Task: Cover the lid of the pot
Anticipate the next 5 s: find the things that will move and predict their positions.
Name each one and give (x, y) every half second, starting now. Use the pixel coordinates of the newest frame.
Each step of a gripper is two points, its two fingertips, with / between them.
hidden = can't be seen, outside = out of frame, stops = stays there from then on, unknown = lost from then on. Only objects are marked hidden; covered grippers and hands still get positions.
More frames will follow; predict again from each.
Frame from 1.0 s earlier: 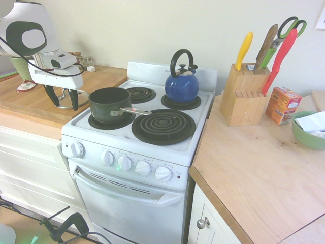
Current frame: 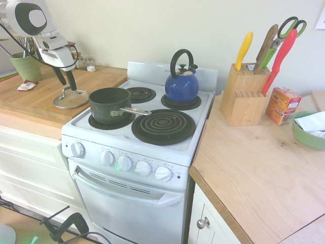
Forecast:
glass pot lid with metal handle: (71, 99) (71, 99) (71, 99) (71, 99) (72, 98) (72, 97) (77, 68) (101, 72) (111, 92) stops
gripper: (72, 88)/(64, 83) (67, 95)/(61, 89) (73, 97)/(67, 91) (72, 96)/(68, 92) (68, 95)/(66, 93) (68, 93)/(68, 93) (78, 63)/(78, 63) (101, 66)/(101, 66) (109, 85)/(109, 85) (107, 86)/(107, 86) (106, 87)/(106, 87)

